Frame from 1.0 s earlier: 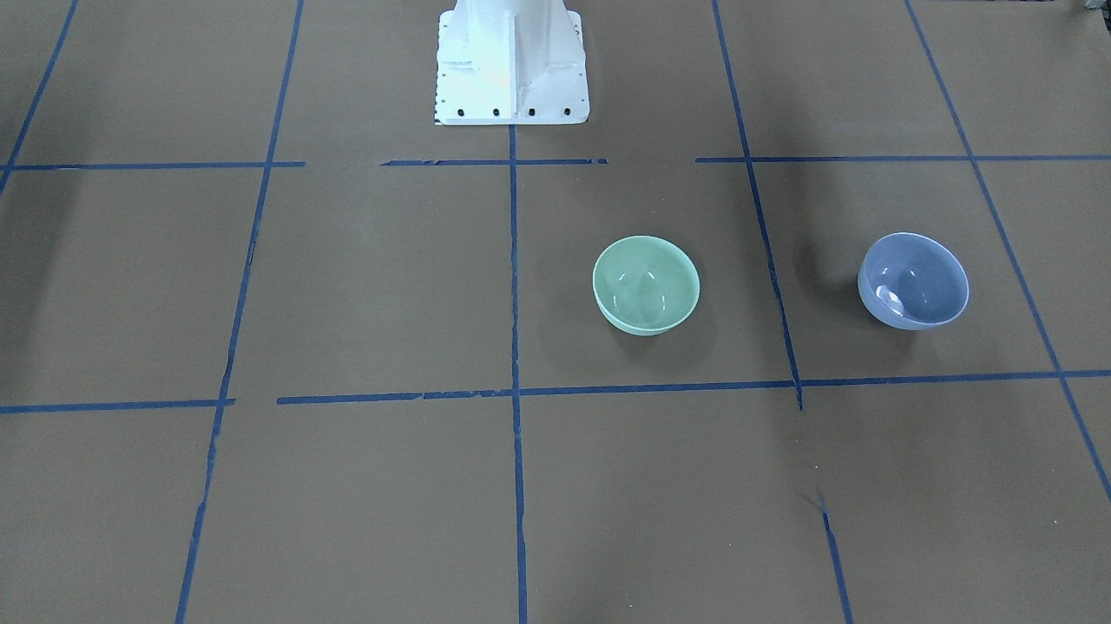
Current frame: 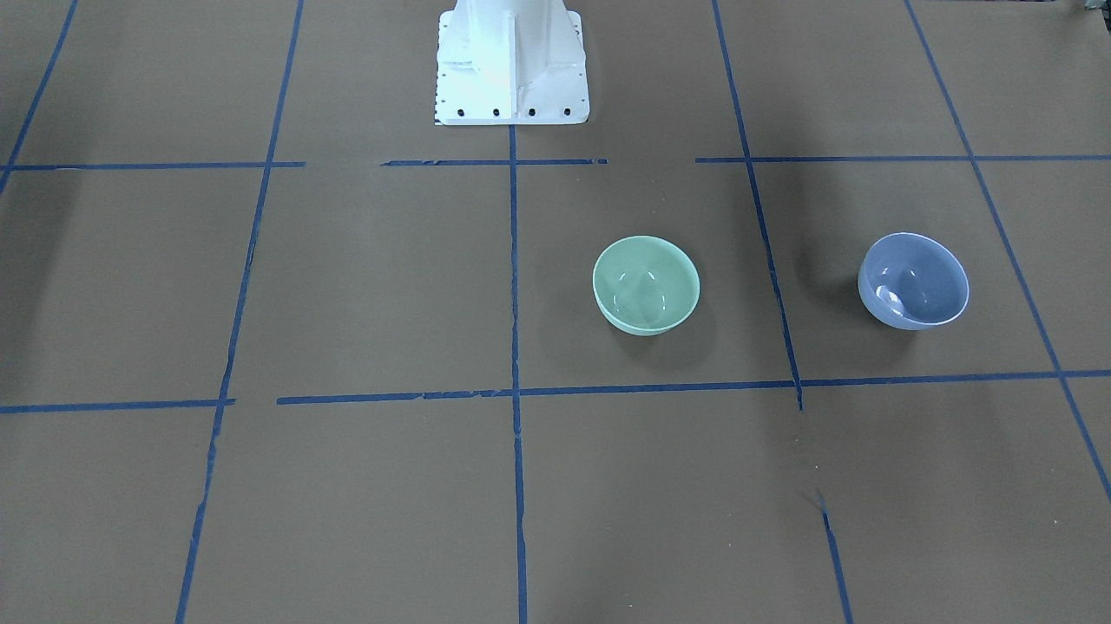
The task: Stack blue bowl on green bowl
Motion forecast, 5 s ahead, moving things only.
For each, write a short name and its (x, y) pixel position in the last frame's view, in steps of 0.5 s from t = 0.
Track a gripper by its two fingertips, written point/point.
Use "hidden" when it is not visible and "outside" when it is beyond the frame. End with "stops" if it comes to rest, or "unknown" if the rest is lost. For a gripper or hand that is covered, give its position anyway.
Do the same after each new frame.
blue bowl: (913, 281) (913, 281) (913, 281) (912, 283) (908, 281) (891, 273) (766, 267) (702, 266) (659, 268) (653, 274) (647, 279)
black robot gripper: outside outside (943, 283)/(991, 283) (948, 283)/(976, 283) (951, 280)/(958, 280) (935, 271)/(943, 271) (811, 257)/(819, 257) (745, 252)/(753, 251) (700, 252)/(707, 250) (692, 260)/(700, 258) (706, 266)/(721, 262)

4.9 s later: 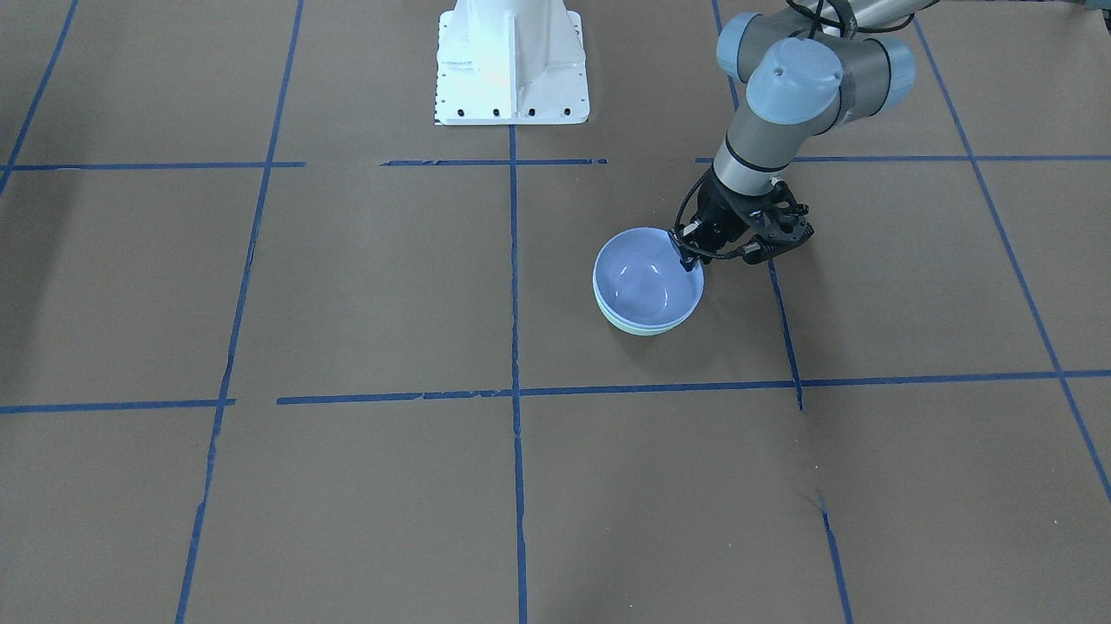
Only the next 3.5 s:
black robot gripper: (686, 267)/(694, 263) (798, 260)/(842, 255) (870, 255)/(936, 250) outside outside outside outside outside

